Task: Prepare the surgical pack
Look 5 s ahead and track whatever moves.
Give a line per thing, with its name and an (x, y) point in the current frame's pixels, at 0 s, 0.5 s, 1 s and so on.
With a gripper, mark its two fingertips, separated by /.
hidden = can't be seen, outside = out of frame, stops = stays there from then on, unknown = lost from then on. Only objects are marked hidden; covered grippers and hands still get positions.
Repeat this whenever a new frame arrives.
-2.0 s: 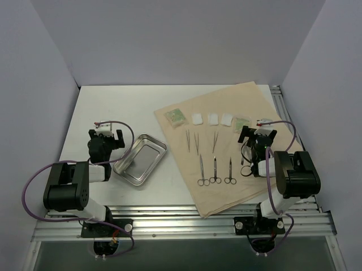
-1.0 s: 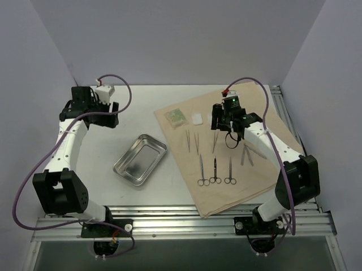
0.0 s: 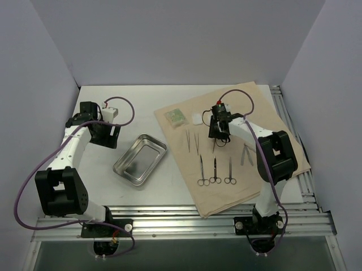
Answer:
steel tweezers: (215, 142) (198, 138) (175, 134) (144, 136) (132, 156) (133, 159) stops
robot's left gripper: (101, 143)/(116, 147) (102, 142)/(116, 146) (102, 143)/(117, 147) (94, 142)/(110, 145) (95, 142)/(110, 145) (96, 142)/(111, 146) (96, 142)/(112, 145) (96, 142)/(112, 145) (96, 142)/(112, 145) (95, 141)/(111, 145) (93, 143)/(109, 146)
robot's right gripper: (212, 137)/(218, 138) (214, 141)/(217, 141) (209, 132)/(211, 133) (140, 136)/(141, 137) (133, 156)/(135, 157) (135, 159)/(136, 160) (137, 158)/(138, 159) (135, 155)/(139, 158) (136, 152)/(140, 154) (165, 117)/(183, 122) (187, 136)/(199, 135)

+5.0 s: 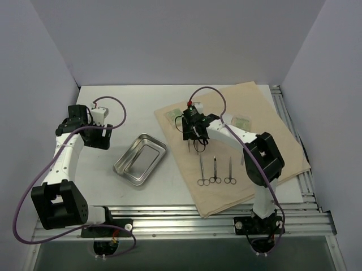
steel tweezers: (197, 143) (197, 143) (198, 143) (181, 128) (154, 140) (130, 159) (133, 159) (136, 160) stops
robot's right gripper: (188, 137)/(199, 136) (195, 141)/(201, 141) (197, 141)/(199, 141) (190, 122)/(192, 122) (138, 140)/(140, 141) (137, 156)/(139, 157) (141, 159)/(143, 160) (141, 157)/(144, 159) (140, 154)/(144, 157) (146, 130)/(154, 132) (183, 124)/(189, 124)

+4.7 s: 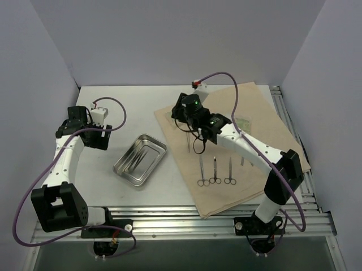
steel tweezers: (188, 140) (188, 140) (188, 140) (180, 140) (158, 140) (146, 147) (139, 158) (137, 159) (135, 158) stops
robot's right gripper: (172, 110)/(181, 112) (183, 135)/(189, 135) (184, 141)/(190, 140) (187, 139)/(189, 139) (168, 123)/(170, 123) (146, 159)/(147, 160) (143, 166)/(145, 167) (143, 164)/(144, 165) (139, 162)/(141, 162) (139, 157)/(140, 158) (138, 156)/(139, 157)

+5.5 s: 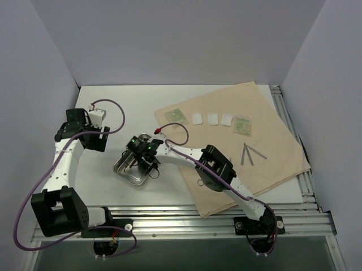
long steel surgical scissors: (203, 172) (203, 172) (203, 172) (203, 172) (203, 172) (203, 172) (202, 171) (199, 167) (177, 153) (144, 156) (143, 159)
robot's right gripper: (137, 156)/(139, 158) (138, 155)/(141, 157) (137, 137)/(142, 138) (197, 129)/(207, 130) (200, 167)/(206, 166) (199, 172)/(204, 171) (201, 172)/(203, 172) (199, 168)/(201, 168) (172, 151)/(174, 152) (141, 157)/(143, 158) (138, 165)/(140, 166)

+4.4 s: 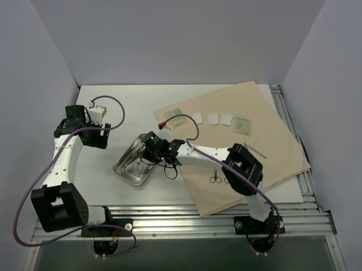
long steel surgical scissors: (144, 156) (143, 158) (143, 161) stops
robot's left gripper: (90, 141)/(107, 145) (90, 141)/(106, 145) (90, 142)/(106, 146) (87, 139)/(104, 144) (79, 123)/(98, 128) (80, 128)/(99, 133) (76, 121)/(95, 126) (82, 132)/(100, 138) (85, 136)/(104, 141) (87, 138)/(106, 142) (90, 141)/(109, 145)
robot's right gripper: (142, 155)/(144, 156) (137, 164)/(139, 165) (142, 165)/(144, 166) (139, 156)/(144, 159) (173, 135)/(183, 135) (213, 164)/(222, 165) (217, 169)/(222, 169) (216, 170)/(220, 170) (219, 165)/(223, 165) (215, 162)/(219, 162) (214, 167)/(216, 167)

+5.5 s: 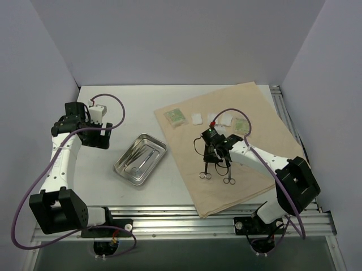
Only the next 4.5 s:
dark steel surgical scissors: (206, 166) (188, 151) (170, 157) (152, 164) (147, 166) stops
short steel surgical scissors: (230, 172) (230, 172) hidden hidden hidden (230, 172) (229, 171) (229, 171) (211, 164) (167, 157)
robot's left gripper: (90, 142)/(109, 146) (91, 138)/(109, 142) (92, 134)/(110, 138) (92, 131)/(109, 136) (92, 132)/(109, 136) (93, 132)/(110, 137) (96, 133)/(112, 138) (96, 132)/(112, 138) (97, 131)/(113, 136) (99, 130)/(116, 135)
robot's right gripper: (206, 160)/(209, 161) (188, 146)/(190, 147) (141, 148)/(143, 149) (143, 155)/(144, 156) (142, 149)/(145, 150) (214, 158)/(222, 160) (226, 167)/(232, 169) (228, 168)/(230, 168) (211, 161)/(213, 161) (150, 152)/(153, 153)

